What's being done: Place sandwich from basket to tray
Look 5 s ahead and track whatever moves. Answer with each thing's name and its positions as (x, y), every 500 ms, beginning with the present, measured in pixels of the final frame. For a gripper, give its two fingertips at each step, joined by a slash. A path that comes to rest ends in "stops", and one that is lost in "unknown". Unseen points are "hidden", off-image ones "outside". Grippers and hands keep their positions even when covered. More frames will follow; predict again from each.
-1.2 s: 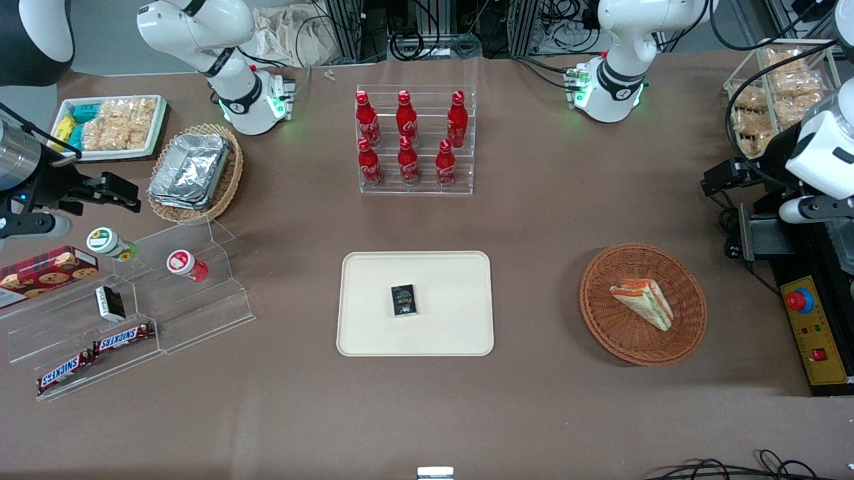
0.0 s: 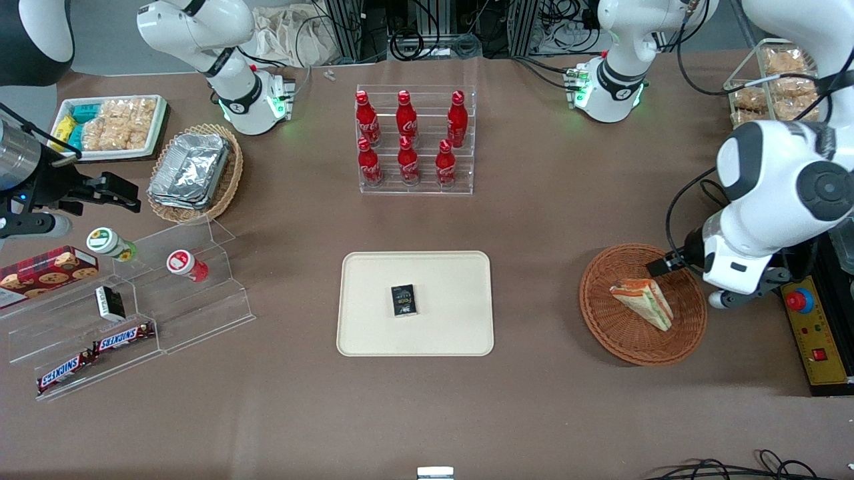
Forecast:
wrapped triangular sandwich: (643, 301) (643, 301) (643, 301) (650, 291) (581, 280) (510, 276) (497, 288) (487, 298) (484, 302) (478, 303) (475, 301)
gripper: (654, 276)/(691, 259) (638, 305)/(665, 282) (639, 309)/(657, 291) (654, 297)/(662, 289) (571, 261)/(579, 259) (500, 268)/(508, 268) (480, 280)/(487, 281) (484, 292)/(491, 292) (479, 295)/(486, 296) (474, 296)/(480, 296) (462, 298)/(490, 298)

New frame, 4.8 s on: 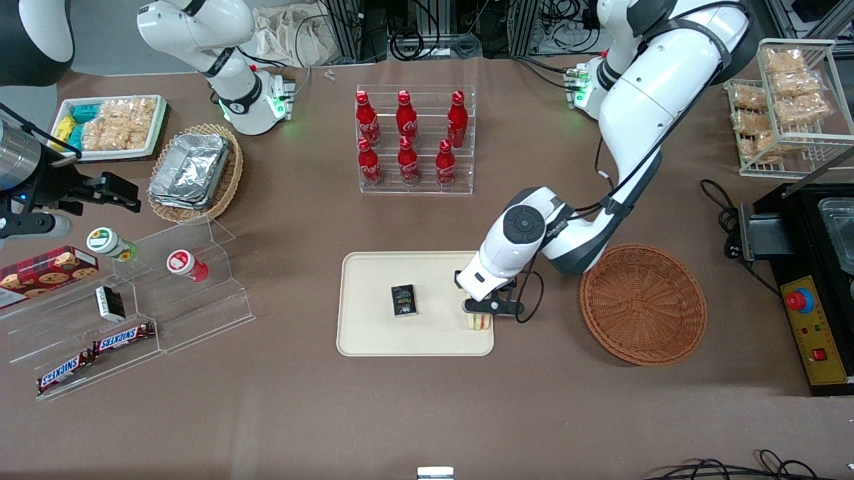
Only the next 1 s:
gripper: (467, 294)/(485, 295) (478, 310)/(517, 306) (538, 265)/(582, 258)

